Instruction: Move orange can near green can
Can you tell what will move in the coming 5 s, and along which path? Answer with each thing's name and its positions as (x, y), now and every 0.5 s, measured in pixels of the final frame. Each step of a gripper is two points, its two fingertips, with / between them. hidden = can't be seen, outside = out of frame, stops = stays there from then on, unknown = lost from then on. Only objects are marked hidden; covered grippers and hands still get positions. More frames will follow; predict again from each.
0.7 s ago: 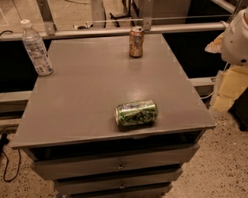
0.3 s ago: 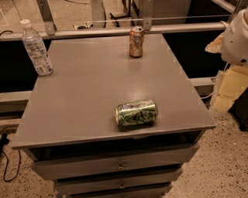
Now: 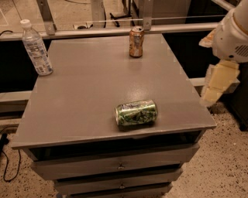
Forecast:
orange can: (136, 42) (136, 42) (136, 42) (136, 42) (136, 42) (136, 41) (136, 41) (139, 37) (139, 36) (137, 38) (136, 43)
robot gripper: (205, 103)/(200, 43) (182, 82)/(186, 32) (164, 70)/(174, 27) (150, 61)/(163, 26) (136, 52)/(153, 24) (133, 47)/(143, 29) (130, 42)/(134, 34) (133, 38)/(136, 31) (133, 37)/(136, 30) (131, 38)/(134, 31) (129, 45)/(133, 37)

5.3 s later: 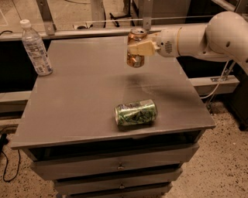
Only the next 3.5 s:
orange can: (136, 48) (138, 64) (138, 77) (137, 81) (139, 86) (141, 89) stops
robot gripper: (129, 49)/(133, 41) (129, 66)/(133, 56) (129, 79)/(134, 68) (129, 83)/(133, 72) (127, 91)/(141, 71) (128, 95)/(154, 67) (137, 89)/(165, 60) (168, 68)/(193, 39)

